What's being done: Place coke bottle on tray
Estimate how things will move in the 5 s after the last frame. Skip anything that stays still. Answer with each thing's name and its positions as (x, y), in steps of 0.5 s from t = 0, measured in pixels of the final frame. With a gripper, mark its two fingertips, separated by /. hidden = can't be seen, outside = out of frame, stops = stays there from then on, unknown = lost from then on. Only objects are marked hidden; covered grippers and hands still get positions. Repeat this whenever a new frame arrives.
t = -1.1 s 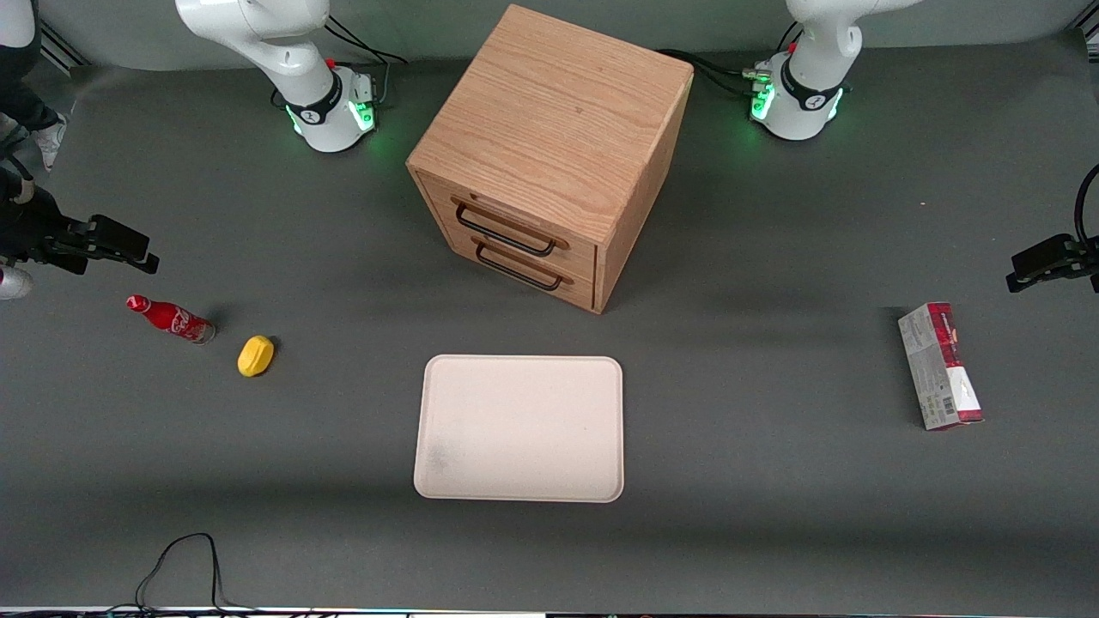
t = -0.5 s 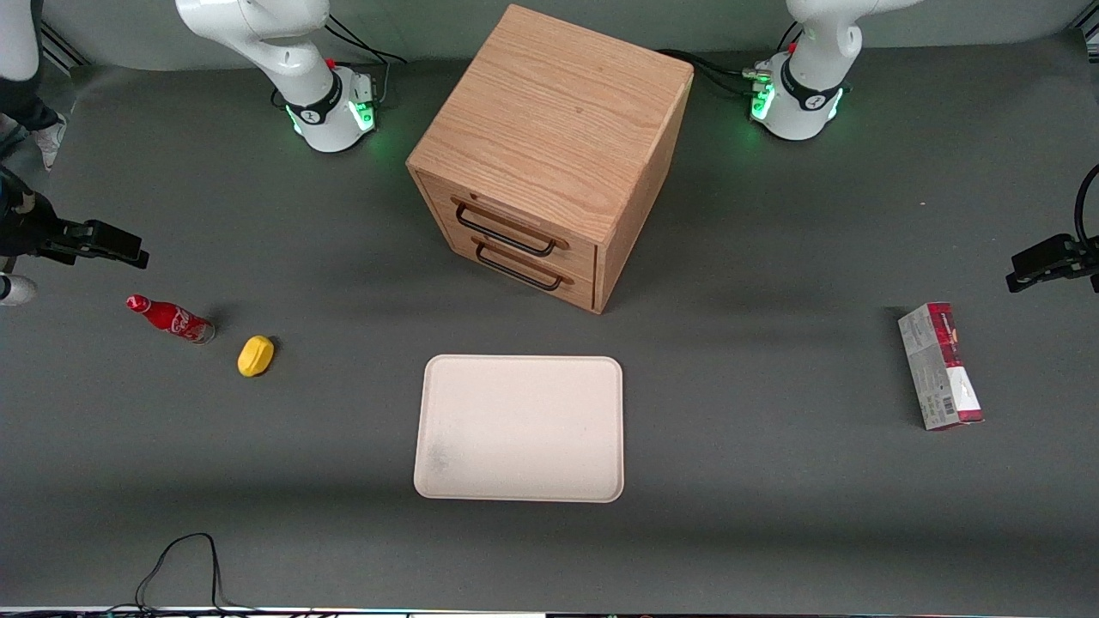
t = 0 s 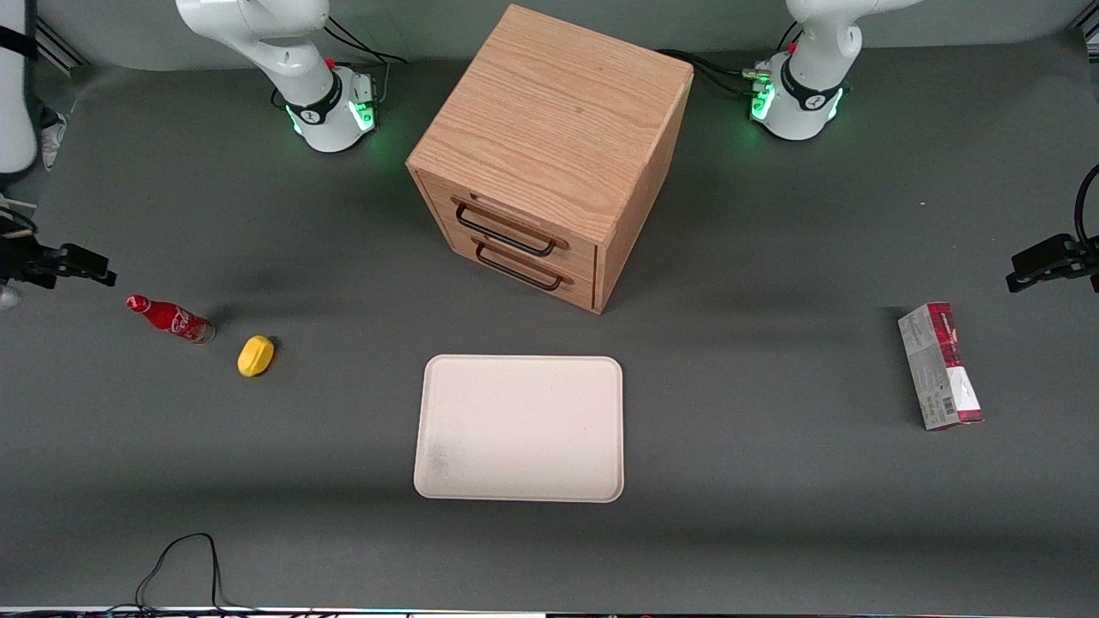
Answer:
red coke bottle: (173, 319) (173, 319) (173, 319) (173, 319) (174, 322) (170, 333) (175, 350) (279, 388) (377, 434) (426, 459) (434, 462)
gripper: (56, 283)/(111, 281) (106, 297)/(155, 292) (120, 310)/(166, 303) (127, 313)/(171, 308) (147, 316)/(164, 314) (128, 329)/(146, 328) (120, 330)/(142, 333) (255, 381)/(279, 384) (372, 440)/(393, 441) (400, 456)/(420, 457) (402, 460)/(436, 462)

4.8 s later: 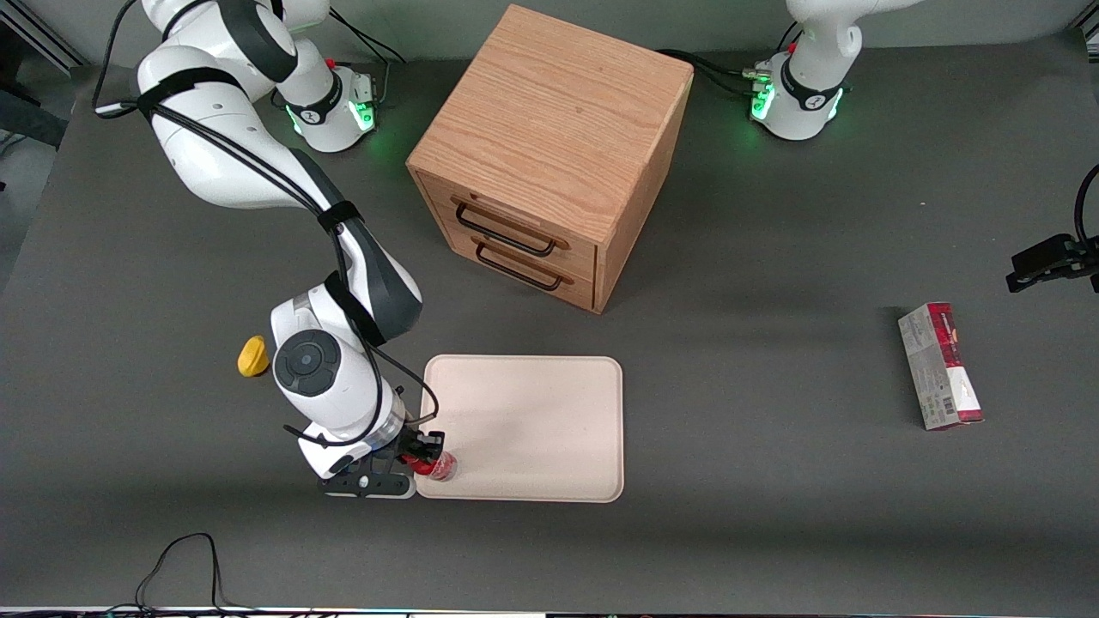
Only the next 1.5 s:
gripper: (408, 459)/(429, 460) (380, 470)/(435, 473) (256, 423)/(319, 424) (102, 288)/(165, 288)

